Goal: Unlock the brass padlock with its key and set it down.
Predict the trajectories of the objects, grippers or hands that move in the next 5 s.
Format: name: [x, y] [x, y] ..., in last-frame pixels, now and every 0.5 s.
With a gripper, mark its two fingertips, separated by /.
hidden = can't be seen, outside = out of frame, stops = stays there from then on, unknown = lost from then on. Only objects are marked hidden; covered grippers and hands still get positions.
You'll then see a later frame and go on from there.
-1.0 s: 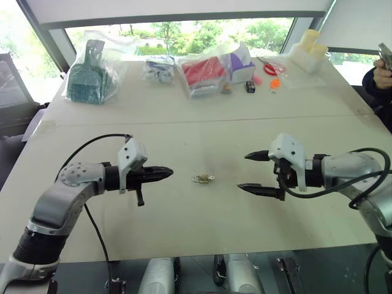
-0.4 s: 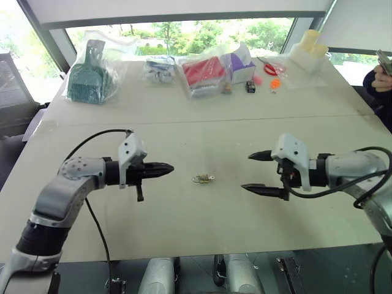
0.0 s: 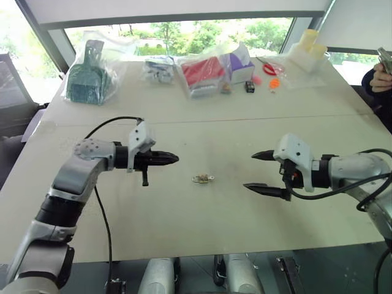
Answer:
brass padlock with key: [203, 179] [203, 179] [203, 179] [199, 173] [180, 157] [183, 148] [184, 147] [186, 146] [185, 146] stops
left gripper: [179, 158]/[179, 160] [190, 157]/[194, 181] [203, 165]/[206, 189] [202, 169]/[202, 177] [185, 153]/[185, 161] [187, 144]/[187, 153] [188, 144]/[188, 152] [189, 143]/[189, 151] [189, 142]/[189, 150] stops
right gripper: [251, 157]/[243, 185] [251, 160]/[242, 189] [254, 161]/[243, 190] [247, 155]/[237, 184] [218, 130]/[212, 160] [200, 129]/[197, 157] [196, 130]/[194, 157] [192, 130]/[191, 156] [192, 131]/[192, 153] [191, 129]/[193, 150] [191, 127]/[194, 148]

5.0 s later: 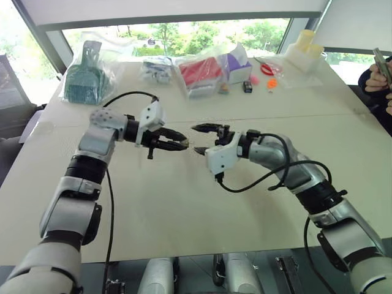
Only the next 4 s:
brass padlock with key: [184, 143] [185, 139] [186, 137] [183, 138] [183, 138] [184, 139] [184, 137] [193, 153] [195, 160]
left gripper: [187, 139]/[187, 148] [188, 134]/[189, 144] [189, 130]/[190, 141] [186, 119]/[187, 144] [179, 130]/[179, 132] [177, 143]/[177, 145] [176, 137]/[176, 138] [164, 146]/[164, 148] [165, 151]/[165, 153]
right gripper: [191, 127]/[194, 148] [188, 126]/[190, 144] [187, 133]/[187, 137] [184, 134]/[184, 138] [184, 134]/[184, 138] [184, 134]/[184, 138] [184, 134]/[184, 138] [193, 151]/[194, 154] [195, 145]/[202, 167]

